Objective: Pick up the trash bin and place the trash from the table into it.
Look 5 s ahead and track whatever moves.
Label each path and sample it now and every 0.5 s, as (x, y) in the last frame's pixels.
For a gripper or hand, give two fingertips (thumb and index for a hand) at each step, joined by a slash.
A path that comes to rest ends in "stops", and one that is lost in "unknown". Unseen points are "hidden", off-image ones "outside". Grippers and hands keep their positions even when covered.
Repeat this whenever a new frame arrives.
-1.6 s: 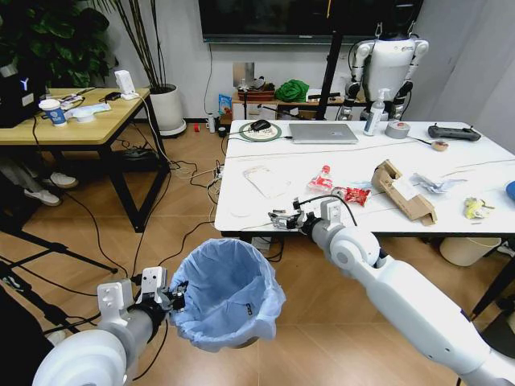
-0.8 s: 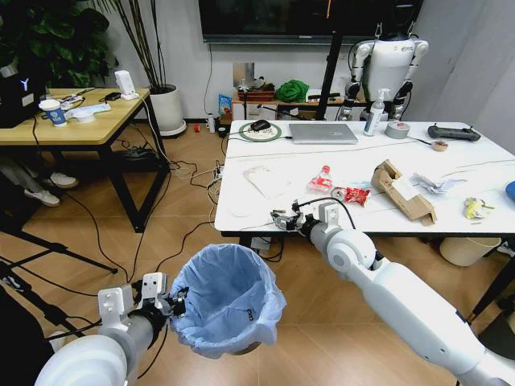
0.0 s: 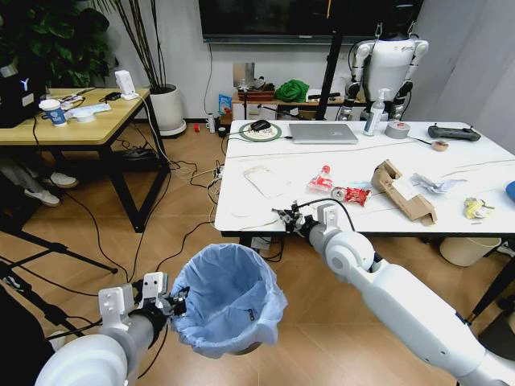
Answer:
trash bin with blue liner: (229, 300) (229, 301) (229, 302) (229, 302) (229, 301) (229, 301) (226, 294) (221, 288) (221, 290) (222, 296) (223, 300)
small dark wrapper: (281, 214) (280, 214) (280, 213) (279, 213) (279, 212) (279, 211) (267, 200) (244, 219) (237, 266) (239, 297) (240, 316)
robot's left gripper: (188, 289)/(188, 289) (188, 290)/(188, 290) (187, 290)/(188, 290) (187, 291)/(187, 291) (186, 291)/(186, 291) (187, 290)/(187, 290) (183, 283)/(183, 283) (179, 278)/(179, 278) (182, 279)/(182, 279) (184, 287)/(185, 287) (181, 291)/(181, 291)
robot's right gripper: (285, 212)/(281, 213) (285, 212)/(283, 212) (291, 209)/(277, 212) (290, 211)/(273, 215) (284, 211)/(274, 213) (280, 213)/(280, 213) (275, 190)/(275, 190) (240, 231)/(240, 232) (247, 257)/(242, 262) (307, 196)/(286, 202) (283, 193)/(258, 192)

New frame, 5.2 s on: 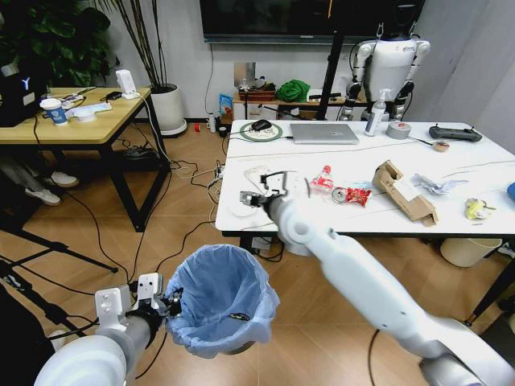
trash bin with blue liner: (222, 301) (225, 299) (226, 297) (226, 294) (225, 291) (224, 289) (225, 290) (225, 292) (227, 293) (230, 293) (232, 292)
small dark wrapper: (239, 317) (242, 316) (244, 313) (245, 310) (243, 306) (242, 305) (243, 306) (242, 308) (245, 309) (248, 309) (250, 308)
white round cup lid: (242, 207) (242, 207) (242, 207) (237, 198) (218, 201) (208, 252) (231, 289) (230, 291) (231, 292) (234, 292) (236, 291)
robot's left gripper: (181, 290)/(181, 290) (184, 289)/(185, 289) (185, 287)/(185, 287) (186, 285)/(186, 285) (184, 281)/(184, 281) (183, 280)/(183, 280) (185, 281)/(185, 281) (184, 283)/(184, 283) (186, 284)/(187, 284) (189, 283)/(189, 283) (190, 282)/(190, 282)
robot's right gripper: (265, 196)/(242, 194) (263, 199)/(246, 198) (257, 205)/(249, 205) (252, 202)/(252, 202) (235, 184)/(235, 184) (224, 245)/(222, 246) (256, 221)/(238, 230) (294, 173)/(268, 180) (294, 179)/(270, 191) (290, 177)/(269, 188) (285, 178)/(272, 186)

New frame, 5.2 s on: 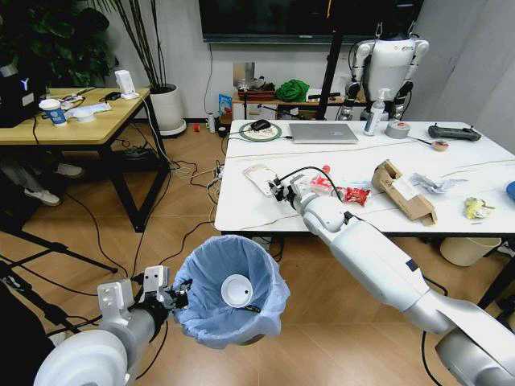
flat white plastic package: (266, 180) (261, 172) (241, 163) (197, 223) (227, 274) (229, 287) stops
robot's right gripper: (278, 179)/(271, 184) (272, 179)/(272, 179) (251, 160)/(251, 160) (237, 237)/(237, 237) (269, 264)/(267, 274) (333, 180)/(309, 188) (349, 185)/(323, 178) (329, 187)/(305, 178) (335, 190)/(311, 183) (331, 191)/(309, 184) (324, 188)/(316, 186)

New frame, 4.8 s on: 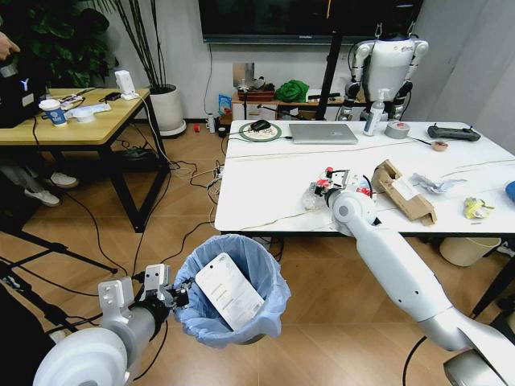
clear bottle with red cap: (319, 190) (322, 181) (294, 159) (275, 214) (256, 268) (248, 289) (247, 289) stops
human hand: (10, 52)/(19, 50) (1, 43)/(5, 41) outside outside outside outside outside outside outside (17, 51)/(27, 49) (14, 49)/(23, 47)
robot's right gripper: (327, 190)/(313, 186) (319, 178)/(318, 178) (271, 161)/(271, 161) (209, 223)/(207, 224) (232, 226)/(213, 236) (326, 157)/(298, 158) (348, 168)/(323, 169) (356, 181)/(331, 183) (356, 186)/(334, 187) (353, 191)/(341, 193) (350, 190)/(344, 191)

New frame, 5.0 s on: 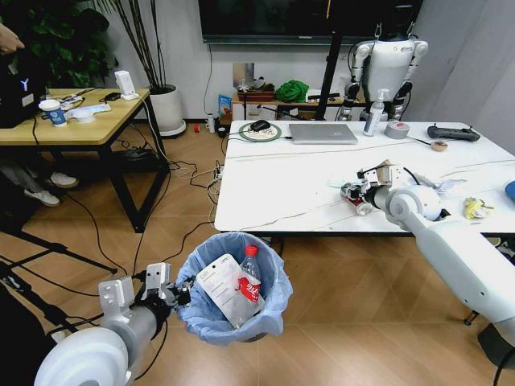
trash bin with blue liner: (234, 288) (234, 288) (234, 288) (236, 291) (239, 295) (241, 296) (241, 296) (241, 296) (241, 297) (239, 299) (238, 301)
clear bottle with red cap: (248, 285) (248, 285) (247, 284) (249, 287) (251, 292) (253, 292) (253, 292) (253, 292) (253, 293) (252, 295) (250, 297)
crushed red can: (357, 199) (341, 177) (281, 213) (254, 247) (248, 281) (237, 315) (237, 316) (237, 317) (236, 318) (235, 320) (234, 322)
brown cardboard box: (404, 192) (404, 192) (404, 192) (404, 192) (404, 192) (402, 192) (393, 192) (384, 192) (365, 192) (341, 192) (329, 192)
robot's left gripper: (193, 279)/(194, 279) (193, 279)/(193, 279) (193, 278)/(193, 278) (195, 281)/(196, 281) (199, 284)/(199, 284) (199, 284)/(199, 284) (199, 285)/(199, 285) (201, 284)/(201, 284) (199, 286)/(200, 286) stops
robot's right gripper: (350, 190)/(344, 191) (329, 159)/(325, 159) (272, 171)/(266, 173) (225, 255)/(219, 259) (239, 250)/(228, 254) (272, 214)/(245, 220) (388, 188)/(352, 190) (397, 193)/(361, 192) (390, 196)/(355, 195) (388, 196)/(354, 195) (381, 188)/(348, 187)

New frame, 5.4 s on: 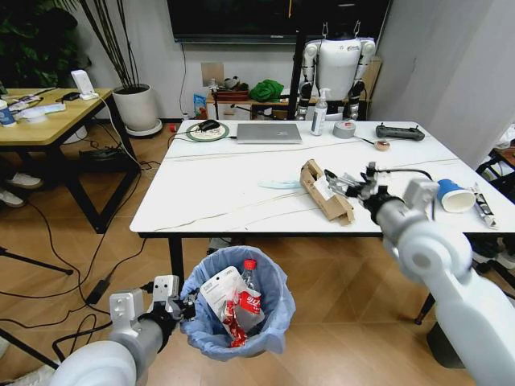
brown cardboard box: (326, 191) (326, 191) (326, 191) (327, 191) (328, 188) (310, 193) (267, 210) (234, 230) (225, 263) (224, 294) (221, 298)
robot's right gripper: (361, 176)/(331, 174) (336, 167)/(310, 165) (340, 184)/(315, 183) (338, 189)/(317, 188) (333, 187)/(324, 186) (325, 173)/(325, 173) (279, 165)/(279, 165) (224, 234)/(224, 234) (230, 232)/(220, 237) (262, 206)/(236, 217) (306, 171)/(279, 170)

